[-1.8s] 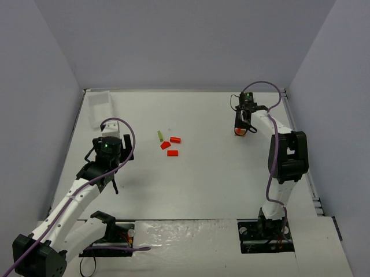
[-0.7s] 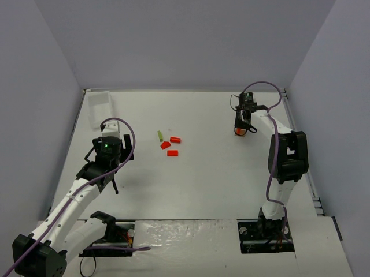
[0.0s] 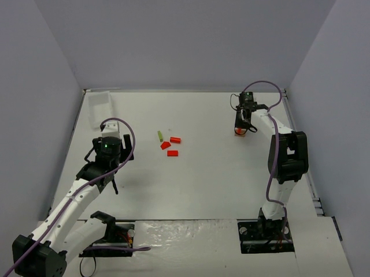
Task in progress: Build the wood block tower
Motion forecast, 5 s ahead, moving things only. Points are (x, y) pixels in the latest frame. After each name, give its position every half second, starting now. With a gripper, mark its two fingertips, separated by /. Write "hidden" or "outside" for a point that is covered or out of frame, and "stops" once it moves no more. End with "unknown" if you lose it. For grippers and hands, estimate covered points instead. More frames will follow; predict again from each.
robot's left gripper: (109, 151)/(127, 148) (109, 150)/(127, 148) (109, 150)/(127, 148) (109, 150)/(127, 148) (109, 150)/(127, 148) (109, 150)/(127, 148) (109, 150)/(127, 148) (125, 140)/(142, 138) (151, 132)/(164, 128) (157, 142)/(166, 140) (159, 139)/(161, 139)
robot's right gripper: (239, 127)/(241, 127) (238, 127)/(241, 127) (238, 127)/(241, 127) (238, 127)/(241, 127) (238, 127)/(241, 127) (237, 127)/(241, 128) (235, 127)/(243, 128) (240, 108)/(253, 110) (243, 117)/(257, 119) (242, 119)/(256, 121) (238, 120)/(252, 122)

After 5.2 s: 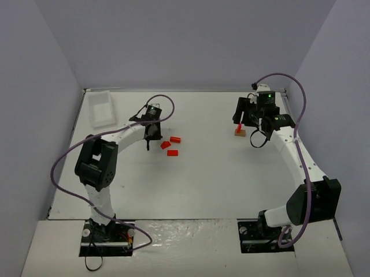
green wooden block: hidden (171, 122) (172, 123) (175, 125) (186, 128) (201, 133) hidden (206, 143) stops
robot's left gripper: (156, 139)/(158, 138) (163, 125)/(165, 127) (173, 126)/(176, 128) (176, 126)/(178, 128) (168, 130)/(182, 140) (136, 143)/(154, 145) (118, 154)/(138, 152) stops
robot's right gripper: (234, 118)/(247, 119) (186, 115)/(195, 112) (173, 121)/(181, 118) (175, 121)/(179, 119) (182, 126)/(186, 125) (198, 130)/(202, 127) (199, 140)/(203, 137) (201, 143)/(205, 140) (200, 146)/(209, 139) (200, 128)/(218, 125) (201, 142)/(216, 143)

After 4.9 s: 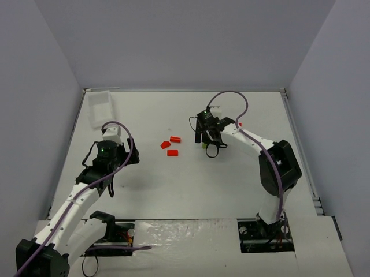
green wooden block: (205, 144) (205, 144) (205, 144) (205, 145) (205, 145) (205, 145) (205, 145) (205, 145) (205, 144) (203, 139) (203, 127)
robot's left gripper: (117, 154)/(137, 152) (118, 154)/(137, 152) (118, 154)/(137, 151) (118, 154)/(137, 151) (118, 154)/(137, 151) (119, 153)/(138, 151) (168, 132)/(180, 145) (199, 136)/(202, 148) (203, 143)/(205, 151) (200, 146)/(201, 148) (203, 125)/(204, 127)
robot's right gripper: (201, 141)/(217, 142) (199, 136)/(210, 138) (201, 139)/(208, 140) (204, 141)/(210, 142) (202, 139)/(211, 141) (208, 140)/(218, 144) (230, 132)/(240, 136) (240, 131)/(251, 133) (240, 136)/(251, 139) (236, 135)/(247, 138) (217, 118)/(229, 121)

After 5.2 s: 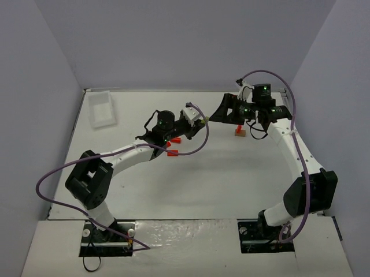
green wooden block: (205, 121) (204, 124) (204, 125) (206, 131) hidden hidden (197, 141) stops
robot's left gripper: (204, 123)/(206, 125) (206, 125)/(208, 128) (206, 126)/(208, 128) (171, 140)/(187, 150) (119, 148)/(141, 147) (118, 154)/(139, 153) stops
robot's right gripper: (210, 119)/(221, 121) (202, 122)/(213, 122) (204, 122)/(208, 122) (205, 126)/(209, 124) (198, 136)/(201, 132) (194, 139)/(197, 136) (192, 143)/(200, 136) (192, 127)/(210, 123) (192, 134)/(208, 136) (193, 134)/(203, 136) (194, 136)/(201, 138)

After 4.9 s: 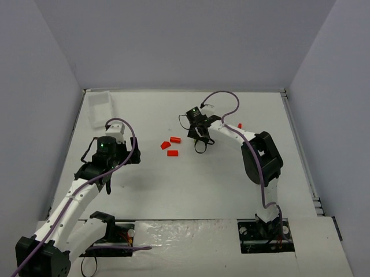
green wooden block: (198, 141) (198, 141) hidden hidden (245, 129) stops
robot's right gripper: (194, 136)/(202, 138) (197, 137)/(199, 138) (227, 121)/(229, 122) (248, 124)/(251, 125) (245, 127)/(248, 127) (244, 127)/(247, 127) (244, 126)/(246, 126) (243, 126)/(246, 126) (242, 126)/(246, 127) (242, 127)/(246, 128) (244, 121)/(249, 122)

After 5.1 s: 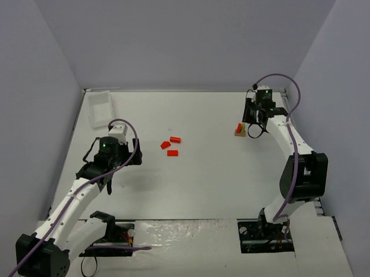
red rectangular block: (172, 153) (172, 153) (172, 153) (172, 153) hidden hidden hidden (192, 133) (193, 132) (208, 126) (248, 118)
robot's left gripper: (120, 153)/(141, 154) (124, 153)/(144, 154) (162, 149)/(171, 157) (172, 146)/(177, 156) (172, 152)/(174, 157) (172, 145)/(174, 149) (185, 133)/(187, 137) (188, 132)/(191, 136) (190, 131)/(192, 135) (176, 132)/(188, 147) (138, 134)/(158, 141)
robot's right gripper: (243, 119)/(248, 120) (193, 131)/(199, 129) (209, 134)/(216, 132) (217, 136)/(225, 134) (219, 136)/(227, 134) (212, 132)/(219, 130) (193, 125)/(200, 125) (190, 128)/(197, 129) (191, 130)/(193, 130) (212, 119)/(215, 120) (252, 116)/(255, 116)

